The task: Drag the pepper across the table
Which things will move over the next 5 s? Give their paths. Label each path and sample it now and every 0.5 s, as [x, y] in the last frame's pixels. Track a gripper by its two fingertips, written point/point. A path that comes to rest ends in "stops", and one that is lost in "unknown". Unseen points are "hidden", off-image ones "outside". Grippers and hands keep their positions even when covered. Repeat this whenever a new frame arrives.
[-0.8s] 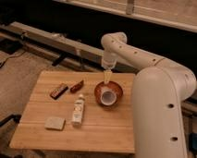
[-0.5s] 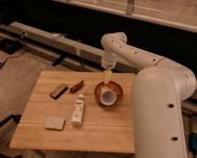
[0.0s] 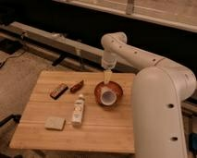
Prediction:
robot's right gripper: [106, 85]/[102, 70] [106, 85]/[102, 70] [106, 85]/[102, 70] [105, 85]/[101, 71] [95, 87]/[88, 74] [90, 88]/[81, 76] [89, 88]/[79, 77] [89, 89]/[79, 79] [88, 91]/[79, 81] [85, 88]/[82, 85] [84, 86]/[83, 86]

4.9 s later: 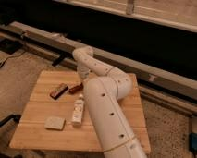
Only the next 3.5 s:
dark red pepper: [76, 89] [80, 86] [83, 84] [87, 81] [89, 81] [88, 83] [90, 85] [91, 86]
robot's right gripper: [83, 86]/[83, 86] [86, 83]/[86, 83] [90, 82]/[89, 81] [95, 81]/[95, 80] [99, 82]/[98, 81] [94, 86]/[94, 85] [89, 89]/[88, 88] [85, 90]/[84, 89]

